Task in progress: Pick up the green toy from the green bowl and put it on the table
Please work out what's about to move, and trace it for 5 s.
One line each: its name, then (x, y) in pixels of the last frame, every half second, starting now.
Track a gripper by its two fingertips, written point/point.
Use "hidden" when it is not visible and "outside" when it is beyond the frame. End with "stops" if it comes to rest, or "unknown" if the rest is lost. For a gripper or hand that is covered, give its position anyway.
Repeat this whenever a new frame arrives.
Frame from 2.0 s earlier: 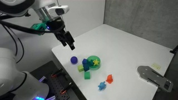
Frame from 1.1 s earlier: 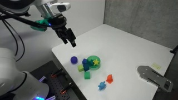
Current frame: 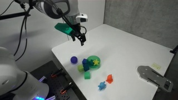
gripper: (82, 46)/(74, 41) (83, 49)/(76, 45) (84, 56)/(77, 51) (85, 59)/(79, 54) (88, 60)/(82, 55) (93, 59)/(87, 54) (95, 62)/(90, 57) (96, 63)/(91, 57) (95, 65)/(90, 60) (93, 67)/(89, 61) (93, 67)/(89, 61)

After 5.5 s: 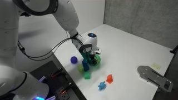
dark green toy: (91, 63) (91, 63) (91, 63) (91, 63) (91, 63) (91, 63) (91, 63) (91, 63) (92, 60) (93, 57) (96, 56)
gripper: (93, 65)/(89, 59) (94, 62)/(90, 57) (94, 61)/(90, 56) (94, 63)/(90, 57) (93, 64)/(90, 59) (93, 64)/(89, 58) (93, 63)/(90, 59) (93, 62)/(91, 60) (93, 60)/(91, 57) (93, 57)/(91, 54) (96, 56)/(94, 53)

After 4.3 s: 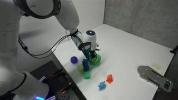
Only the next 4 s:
dark green toy: (92, 57) (95, 56) (96, 58) (94, 66) (93, 74) (93, 76) stops
gripper: (93, 58)/(91, 55) (94, 55)/(92, 53) (101, 61)/(99, 58) (106, 73)/(103, 68) (104, 76)/(99, 68) (101, 70)/(95, 62) (98, 60)/(91, 53) (88, 49)/(81, 43) (78, 38)/(71, 33)

